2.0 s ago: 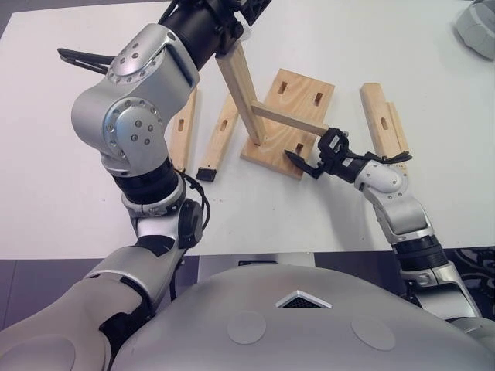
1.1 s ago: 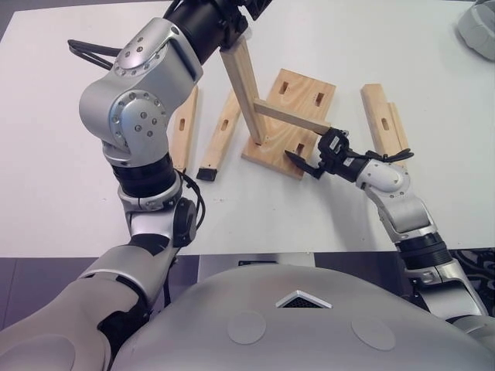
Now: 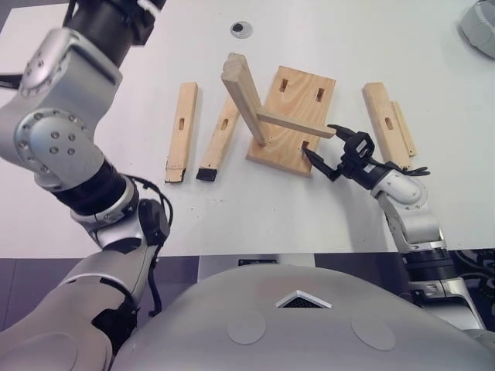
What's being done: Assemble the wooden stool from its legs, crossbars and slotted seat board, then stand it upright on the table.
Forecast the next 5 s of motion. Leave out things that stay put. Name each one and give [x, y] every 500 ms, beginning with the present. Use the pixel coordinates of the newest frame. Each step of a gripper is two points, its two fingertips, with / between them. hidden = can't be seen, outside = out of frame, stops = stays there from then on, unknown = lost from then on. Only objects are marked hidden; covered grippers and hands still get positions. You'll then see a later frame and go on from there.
slotted wooden seat board: [292, 121] [302, 117] [309, 114] stops
plain wooden leg: [244, 99] [272, 102] [289, 104] stops
thin wooden crossbar: [296, 124] [320, 120] [334, 117] stops
wooden leg with black taped tip: [222, 132] [222, 132] [222, 132] [222, 132] [225, 132] [168, 32] hidden hidden hidden hidden hidden
left gripper: [139, 0]/[178, 0] [143, 45]/[186, 49] [157, 91]/[199, 98] [185, 136]/[221, 144] [203, 150]/[224, 156] [154, 30]/[180, 33] [198, 0]/[225, 1] [268, 0]/[295, 0] [298, 0]/[324, 0] [317, 0]/[342, 0] [287, 0]/[336, 0]
right gripper: [303, 148]/[327, 125] [322, 138]/[348, 116] [335, 131]/[364, 110] [342, 127]/[372, 107] [343, 124]/[374, 104] [418, 53]/[467, 39] outside outside outside outside outside

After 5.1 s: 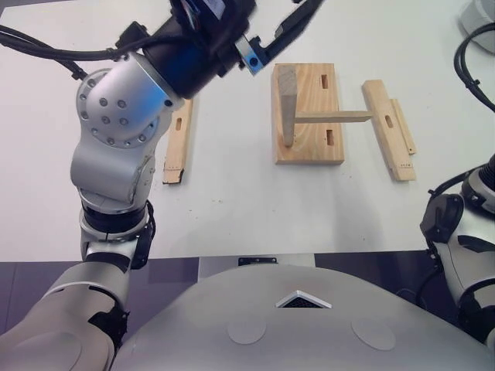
slotted wooden seat board: [308, 114] [308, 114] [307, 114] [303, 114] [301, 114] [305, 114] [307, 114] [308, 114] [305, 114] [297, 113] [292, 112]
plain wooden leg: [287, 104] [287, 104] [286, 104] [279, 104] [277, 104] [283, 104] [288, 104] [289, 104] [286, 103] [269, 100] [258, 97]
thin wooden crossbar: [333, 117] [333, 117] [333, 117] [326, 117] [324, 117] [329, 116] [336, 113] [338, 111] [334, 110] [320, 109] [311, 109]
wooden leg with black taped tip: hidden [435, 47] [420, 97] [412, 94] [408, 93] [407, 91] [409, 90] [408, 90] [404, 88] [400, 90] [398, 93]
left gripper: [278, 0]/[334, 0] [162, 0]/[217, 0] [218, 0]/[282, 0] [228, 0]/[291, 0] [222, 0]/[286, 0] [215, 0]/[278, 0] [221, 0]/[284, 0] [249, 0]/[310, 0] [252, 0]/[312, 0] [242, 0]/[300, 0] [226, 24]/[276, 26]
right gripper: outside [493, 19]/[493, 23] [459, 65]/[472, 70] [442, 60]/[456, 65] [432, 61]/[446, 65] [425, 60]/[442, 64] [422, 61]/[443, 65] [419, 61]/[441, 65] [410, 60]/[433, 63] [414, 60]/[433, 63] [420, 61]/[435, 66]

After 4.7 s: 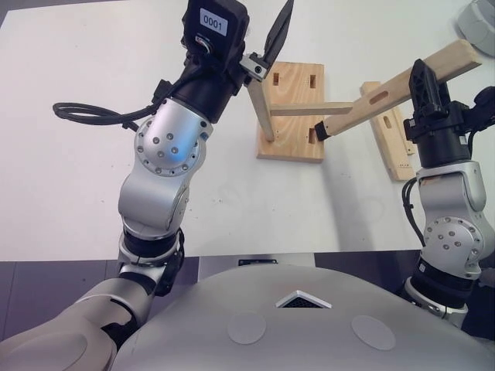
slotted wooden seat board: [292, 112] [292, 112] [292, 112] [291, 112] [299, 110] [304, 109] stops
plain wooden leg: [258, 97] [258, 97] [258, 97] [256, 97] [279, 99] [295, 100] [294, 100] [301, 100] stops
thin wooden crossbar: [311, 109] [311, 109] [311, 109] [309, 109] [327, 106] [340, 104] [340, 103] [346, 102] stops
wooden leg with black taped tip: [398, 91] [398, 94] [398, 98] [394, 101] [404, 93] [410, 85] [404, 83] [410, 82] [413, 74] [414, 81] [408, 83]
left gripper: [236, 0]/[294, 0] [219, 40]/[265, 43] [203, 79]/[235, 86] [193, 80]/[222, 88] [191, 53]/[224, 63] [194, 39]/[229, 51] [198, 34]/[234, 47] [198, 34]/[234, 47] [203, 34]/[238, 48] stops
right gripper: [418, 60]/[435, 64] [421, 62]/[436, 67] [424, 65]/[437, 71] [420, 69]/[431, 74] [429, 60]/[442, 65] [431, 51]/[447, 56] [422, 49]/[439, 53] [430, 49]/[447, 53] [435, 39]/[452, 44] [432, 48]/[449, 52] [421, 53]/[440, 56]

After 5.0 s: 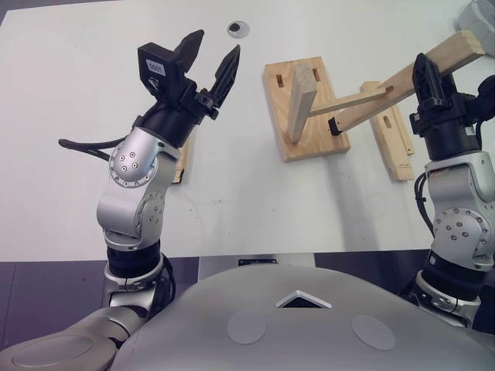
slotted wooden seat board: [306, 109] [304, 109] [302, 108] [300, 108] [292, 108] [265, 130] [249, 145] stops
plain wooden leg: [302, 102] [299, 104] [296, 105] [293, 107] [290, 114] [282, 144] [276, 163] [275, 166] [274, 168] stops
thin wooden crossbar: [347, 102] [343, 101] [339, 101] [336, 100] [331, 99] [312, 114] [299, 125] [295, 127] [292, 128] stops
wooden leg with black taped tip: [408, 83] [401, 81] [394, 78] [388, 75] [381, 70] [349, 77] [328, 84] [324, 84] stops
left gripper: [203, 30]/[240, 45] [229, 19]/[265, 29] [254, 9]/[291, 13] [272, 0]/[300, 12] [243, 12]/[258, 46] [245, 29]/[262, 61] [267, 45]/[283, 76] [283, 62]/[298, 91] [297, 76]/[310, 104] [298, 78]/[311, 105] [298, 84]/[311, 107]
right gripper: [421, 53]/[440, 56] [409, 53]/[430, 54] [398, 53]/[420, 52] [388, 52]/[410, 49] [377, 48]/[400, 44] [341, 61]/[364, 51] [318, 71]/[340, 57] [314, 72]/[336, 58] [310, 73]/[333, 59] stops

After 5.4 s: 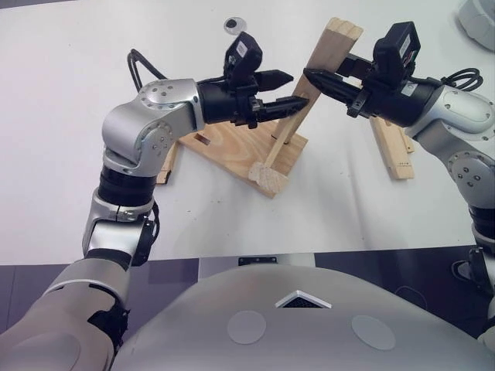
slotted wooden seat board: [243, 144] [285, 117] [302, 113] [299, 111] [300, 112] [301, 112] [301, 112] [300, 111] [293, 111] [287, 111] [281, 111]
plain wooden leg: [267, 176] [285, 118] [302, 111] [302, 109] [303, 109] [303, 110] [303, 110] [299, 109] [280, 105] [260, 101] [245, 98]
thin wooden crossbar: [282, 134] [327, 107] [344, 108] [343, 105] [344, 106] [345, 106] [345, 106] [342, 105] [325, 106] [309, 108] [295, 109]
wooden leg with black taped tip: [318, 80] [373, 83] [394, 87] [391, 83] [392, 84] [393, 84] [394, 83] [392, 84] [378, 89] [364, 93] [353, 98]
left gripper: [294, 78]/[309, 100] [164, 12]/[196, 23] [163, 27]/[197, 36] [169, 28]/[204, 36] [151, 16]/[187, 20] [139, 7]/[175, 8] [153, 6]/[190, 7] [155, 2]/[198, 2] [100, 14]/[142, 12] [44, 26]/[86, 22] [22, 32]/[64, 27]
right gripper: [303, 70]/[327, 56] [370, 65]/[393, 60] [357, 131]/[380, 127] [366, 127]/[390, 113] [337, 107]/[359, 94] [314, 76]/[337, 64] [349, 14]/[374, 0] [478, 0]/[493, 0] [463, 0]/[492, 0] [449, 0]/[489, 0] [430, 5]/[479, 4]

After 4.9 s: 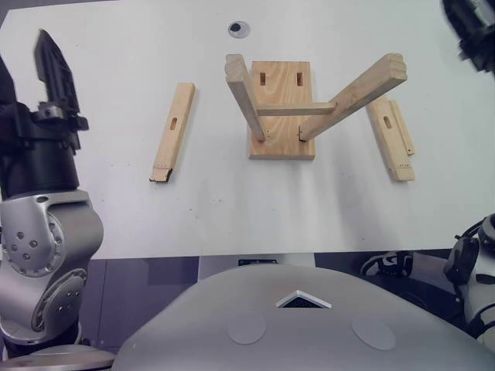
slotted wooden seat board: [282, 111] [281, 111] [280, 111] [277, 112] [277, 113] [277, 113] [277, 114] [275, 121] [280, 123] [278, 122] [275, 122]
plain wooden leg: [245, 97] [245, 98] [244, 99] [241, 104] [243, 106] [244, 109] [246, 109] [235, 107] [243, 114] [241, 112] [241, 117]
thin wooden crossbar: [295, 109] [295, 110] [294, 112] [293, 114] [294, 114] [295, 115] [295, 115] [285, 124] [293, 125] stops
wooden leg with black taped tip: [353, 97] [352, 98] [351, 99] [350, 99] [352, 98] [353, 98] [353, 97] [342, 117] [351, 111] [348, 107] [346, 106]
left gripper: [0, 35]/[42, 29] [108, 20]/[151, 17] [216, 6]/[261, 5] [243, 0]/[289, 0] [210, 0]/[258, 0] [177, 0]/[227, 0] [135, 41]/[177, 39] [173, 28]/[213, 24] [173, 37]/[213, 34] [177, 40]/[217, 38] [183, 49]/[222, 55]
right gripper: [437, 0]/[487, 0] [402, 23]/[444, 22] [368, 46]/[400, 43] [366, 47]/[398, 43] [391, 25]/[432, 23] [417, 4]/[465, 4] [402, 24]/[438, 18] [379, 39]/[411, 31] [397, 48]/[431, 43] [380, 52]/[415, 42] [372, 57]/[408, 40]

